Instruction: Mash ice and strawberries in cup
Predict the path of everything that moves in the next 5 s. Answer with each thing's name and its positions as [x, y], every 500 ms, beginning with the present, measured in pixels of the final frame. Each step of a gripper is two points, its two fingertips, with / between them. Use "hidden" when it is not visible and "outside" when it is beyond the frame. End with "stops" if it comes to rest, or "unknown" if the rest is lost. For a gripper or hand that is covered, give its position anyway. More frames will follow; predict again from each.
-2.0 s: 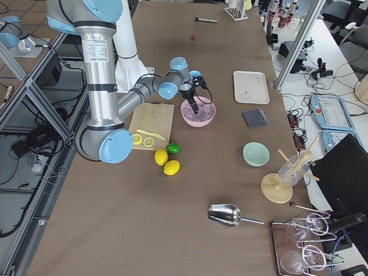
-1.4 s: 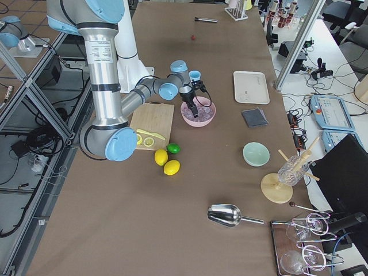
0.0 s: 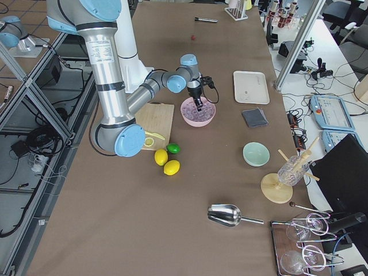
clear ice cube: [202, 115] [202, 116] [203, 117] [203, 117] [203, 116] [203, 115] [205, 109] [207, 98] [210, 87] [209, 77] [206, 68]
robot's right gripper: [200, 111]/[200, 111] [200, 110]/[201, 111] [198, 108]/[203, 116] [198, 111]/[203, 118] [201, 112]/[203, 116] [201, 114]/[203, 117] [202, 111]/[203, 113] [204, 103]/[205, 106] [210, 87]/[211, 89] [213, 69]/[214, 72] [208, 62]/[209, 64]

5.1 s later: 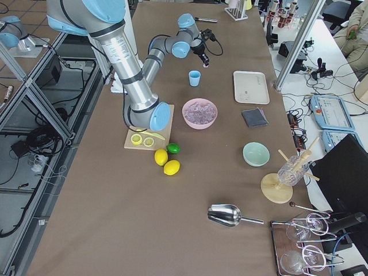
clear ice cube: [205, 66] [201, 68] [198, 70] [195, 72] hidden hidden hidden hidden hidden hidden hidden
robot's left gripper: outside/[220, 4] [223, 0]/[220, 4] [223, 0]/[220, 4] [223, 0]/[219, 5] [222, 0]/[219, 4] [222, 1]/[218, 5] [221, 1]/[217, 5] [220, 5]/[216, 8] [218, 18]/[214, 21] [212, 32]/[208, 36] [207, 33]/[202, 37]
robot's right gripper: [206, 63]/[207, 65] [200, 66]/[201, 68] [196, 68]/[198, 70] [193, 69]/[195, 71] [193, 69]/[197, 72] [197, 64]/[205, 72] [211, 67]/[219, 77] [226, 79]/[234, 91] [236, 92]/[244, 105] [243, 103]/[249, 117] [248, 108]/[254, 122]

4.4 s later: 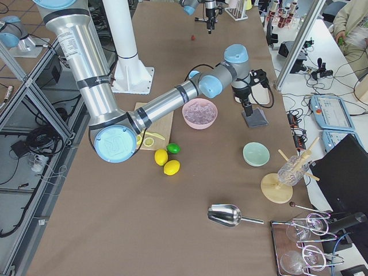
red strawberry: [193, 38] [193, 38] [193, 38] [193, 38] [193, 38] [193, 38] [194, 37] [199, 36] [204, 34] [208, 37] [213, 40]
robot's left gripper: [213, 31]/[209, 35] [207, 33]/[202, 37] [203, 31]/[197, 35] [198, 35]/[192, 38] [196, 36]/[189, 38] [195, 37]/[189, 39] [194, 38]/[189, 39] [194, 37]/[192, 38] [204, 35]/[201, 36] [213, 36]/[211, 37] [219, 38]/[217, 39]
robot's right gripper: [242, 102]/[249, 116] [248, 108]/[254, 121] [248, 110]/[254, 124] [247, 111]/[253, 124] [245, 113]/[251, 126] [243, 113]/[249, 126] [242, 113]/[248, 126] [241, 113]/[247, 126] stops

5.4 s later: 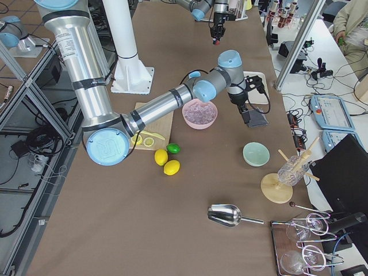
red strawberry: [217, 43] [210, 53] [204, 62] [198, 68] hidden hidden hidden hidden hidden hidden hidden
robot's left gripper: [217, 45]/[214, 46] [211, 56]/[208, 56] [203, 66]/[200, 67] [197, 72]/[194, 73] [196, 72]/[193, 73] [201, 69]/[195, 70] [218, 51]/[211, 52] [233, 25]/[230, 26] [236, 8]/[233, 10] [231, 5]/[228, 9] [223, 7]/[220, 11]
robot's right gripper: [241, 110]/[247, 123] [242, 108]/[248, 121] [242, 107]/[248, 120] [242, 107]/[249, 120] [242, 106]/[249, 119] [242, 106]/[249, 119] [241, 105]/[248, 118] [242, 110]/[248, 124] [243, 125]/[251, 141] [239, 130]/[247, 146] [235, 131]/[243, 147]

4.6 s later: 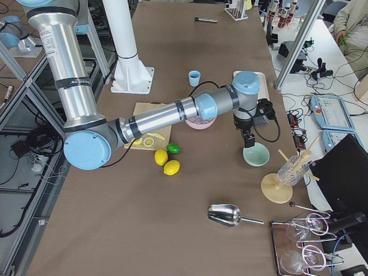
robot's left gripper: [230, 5]/[227, 9] [222, 7]/[219, 11] [217, 10]/[214, 14] [214, 17]/[211, 21] [213, 18]/[210, 22] [212, 18]/[210, 22] [211, 18]/[209, 21] [212, 18]/[210, 21] [212, 18]/[211, 22] [212, 19]/[211, 23] [212, 21]/[211, 23]
robot's right gripper: [239, 130]/[247, 146] [234, 132]/[242, 148] [233, 134]/[242, 150] [230, 137]/[239, 153] [230, 137]/[240, 153] [230, 135]/[240, 150] [227, 134]/[237, 149] [223, 134]/[232, 150] [220, 135]/[229, 151] [219, 137]/[228, 153] [217, 138]/[226, 154]

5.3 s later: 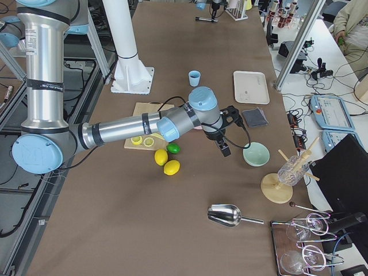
steel muddler with black tip: [206, 20] [218, 19] [231, 18] [234, 23] [234, 31] [227, 36] [217, 42] [209, 46] [208, 49] [208, 51] [206, 54]
robot's left gripper: [213, 21]/[212, 22] [222, 16]/[221, 18] [238, 16]/[237, 17] [244, 25]/[242, 26] [242, 30]/[240, 30] [233, 37]/[230, 36] [220, 43]/[217, 42] [215, 42]/[212, 41] [213, 43]/[209, 42] [213, 44]/[210, 44] [210, 49]/[206, 48]
robot's right gripper: [217, 139]/[226, 154] [217, 139]/[227, 154] [218, 138]/[227, 154] [219, 138]/[228, 155] [220, 141]/[229, 157] [220, 143]/[228, 159] [219, 144]/[228, 162] [221, 145]/[228, 163] [220, 147]/[227, 166] [218, 149]/[225, 168] [217, 151]/[224, 170]

